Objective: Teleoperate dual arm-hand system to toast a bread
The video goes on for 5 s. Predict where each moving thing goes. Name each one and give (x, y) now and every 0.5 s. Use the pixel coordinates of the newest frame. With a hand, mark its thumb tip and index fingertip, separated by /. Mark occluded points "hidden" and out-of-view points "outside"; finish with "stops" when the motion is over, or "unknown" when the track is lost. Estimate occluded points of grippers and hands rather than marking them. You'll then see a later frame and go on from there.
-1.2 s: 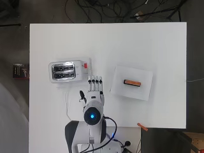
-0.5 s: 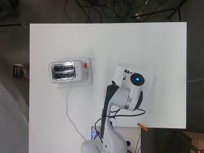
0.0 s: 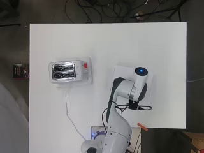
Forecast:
orange-brown bread slice: hidden hidden hidden (67, 60) (67, 63) hidden hidden hidden hidden (62, 69) (62, 69)
white five-fingered robot hand: (130, 86)/(131, 80) (107, 77)/(108, 71) (85, 69)/(85, 62) (67, 63)/(67, 56) (67, 66)/(68, 60) (65, 69)/(65, 62) (64, 69)/(64, 62) (62, 69)/(61, 61) (56, 66)/(61, 51) (69, 63)/(79, 50) (81, 64)/(90, 52)

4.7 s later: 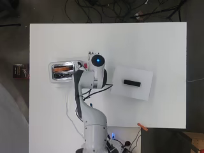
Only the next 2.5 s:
white five-fingered robot hand: (79, 62)/(90, 52) (82, 65)/(90, 52) (86, 67)/(90, 53) (88, 68)/(88, 57) (82, 70)/(84, 58) (71, 71)/(81, 54)

